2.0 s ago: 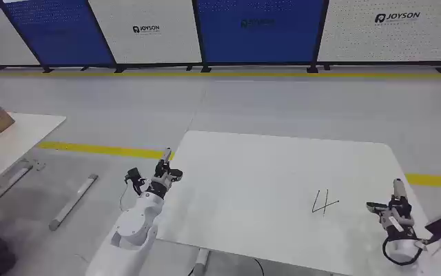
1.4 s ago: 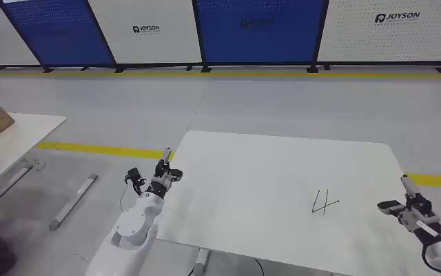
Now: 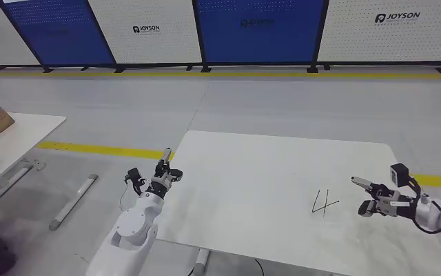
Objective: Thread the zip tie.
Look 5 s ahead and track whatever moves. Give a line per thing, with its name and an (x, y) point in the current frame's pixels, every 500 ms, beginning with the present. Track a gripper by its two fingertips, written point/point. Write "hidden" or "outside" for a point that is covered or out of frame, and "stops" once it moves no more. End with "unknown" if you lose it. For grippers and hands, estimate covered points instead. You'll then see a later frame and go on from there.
robot's right gripper: (352, 178)/(358, 208) (357, 188)/(367, 210) (349, 196)/(367, 210) (337, 198)/(351, 205) (333, 198)/(347, 207) (332, 194)/(345, 207) (333, 196)/(343, 208) (334, 199)/(340, 207) (335, 200)/(339, 205) (337, 201)/(337, 202) (339, 202)/(339, 202)

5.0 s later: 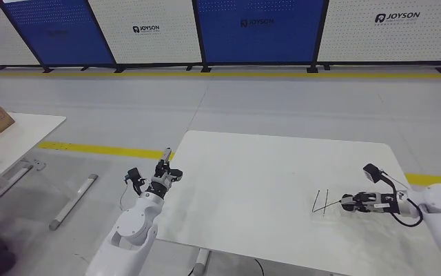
black zip tie: (327, 206) (327, 206) (327, 206) (326, 206) (330, 205) (324, 201) (310, 195) (294, 195) (285, 186) (280, 186) (267, 186)
robot's left gripper: (177, 171)/(168, 147) (177, 171)/(168, 147) (177, 171)/(168, 147) (177, 171)/(168, 147) (177, 171)/(168, 147) (177, 171)/(168, 147) (176, 166)/(166, 143) (204, 177)/(211, 159) (228, 190)/(236, 171) (240, 192)/(251, 173) (258, 203)/(267, 184)
robot's right gripper: (339, 202)/(339, 202) (338, 202)/(342, 209) (337, 201)/(341, 206) (335, 201)/(338, 205) (337, 202)/(337, 202) (350, 188)/(350, 188) (331, 189)/(331, 189) (306, 192)/(306, 192) (297, 183)/(297, 183) (292, 183)/(292, 183) (279, 185)/(279, 185)

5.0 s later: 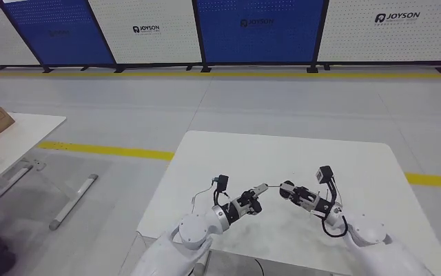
black zip tie: (267, 186) (263, 186) (262, 187) (260, 187) (260, 187) (260, 187) (258, 186) (248, 183) (242, 174) (231, 168) (224, 165)
robot's left gripper: (258, 203)/(267, 184) (260, 197)/(264, 172) (263, 195)/(264, 170) (262, 195)/(263, 170) (265, 193)/(267, 177) (266, 184)/(266, 183) (265, 182)/(265, 182) (251, 180)/(251, 180) (250, 174)/(250, 174) (237, 159)/(237, 159) (229, 160)/(229, 159)
robot's right gripper: (279, 185)/(279, 185) (277, 186)/(277, 186) (274, 186)/(274, 186) (273, 186)/(273, 186) (273, 186)/(273, 186) (273, 186)/(273, 186) (274, 185)/(273, 190) (298, 181)/(291, 196) stops

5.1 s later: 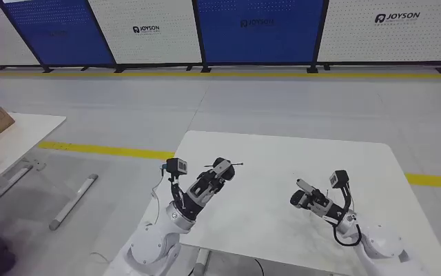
black zip tie: (224, 165) (235, 182) (240, 185) (240, 174) (233, 169) (236, 180) (244, 189) (244, 190) (245, 192) stops
robot's left gripper: (230, 160)/(230, 160) (240, 177)/(240, 177) (246, 189)/(246, 189) (246, 168)/(246, 167) (239, 164)/(239, 164) (242, 175)/(242, 175) (249, 187)/(249, 187) (249, 186)/(249, 185) (251, 191)/(252, 191) stops
robot's right gripper: (298, 181)/(291, 196) (298, 181)/(291, 196) (298, 181)/(291, 196) (298, 181)/(291, 196) (298, 181)/(291, 196) (298, 181)/(291, 196) (298, 181)/(291, 196) (298, 181)/(291, 196) (298, 181)/(291, 196) (298, 181)/(292, 195) (313, 186)/(321, 199)

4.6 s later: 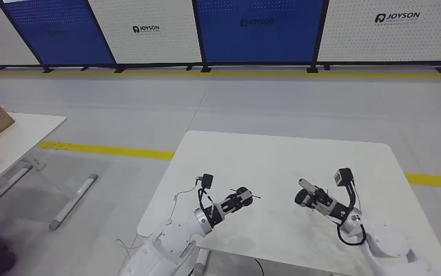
robot's right gripper: (301, 180)/(296, 195) (313, 185)/(323, 198) (315, 188)/(332, 198) (311, 196)/(337, 206) (307, 196)/(337, 205) (304, 196)/(338, 205) (304, 197)/(340, 203) (302, 197)/(338, 202) (304, 200)/(329, 204) (311, 201)/(329, 205) (311, 201)/(325, 203)

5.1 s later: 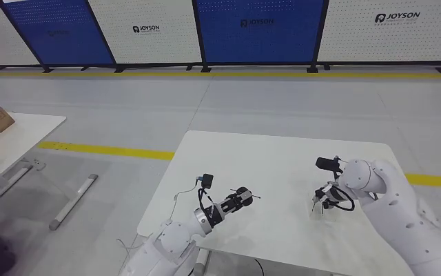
black zip tie: (315, 202) (315, 202) (315, 202) (315, 200) (315, 199) (317, 200) (320, 202) (322, 204) (322, 204) (325, 202) (331, 199)
robot's right gripper: (311, 200)/(323, 203) (311, 199)/(325, 202) (310, 200)/(320, 202) (310, 200)/(319, 202) (309, 199)/(319, 201) (314, 199)/(315, 200) (316, 200)/(316, 201) (321, 199)/(321, 199) (321, 199)/(321, 199) (321, 199)/(321, 199) (327, 194)/(327, 194)

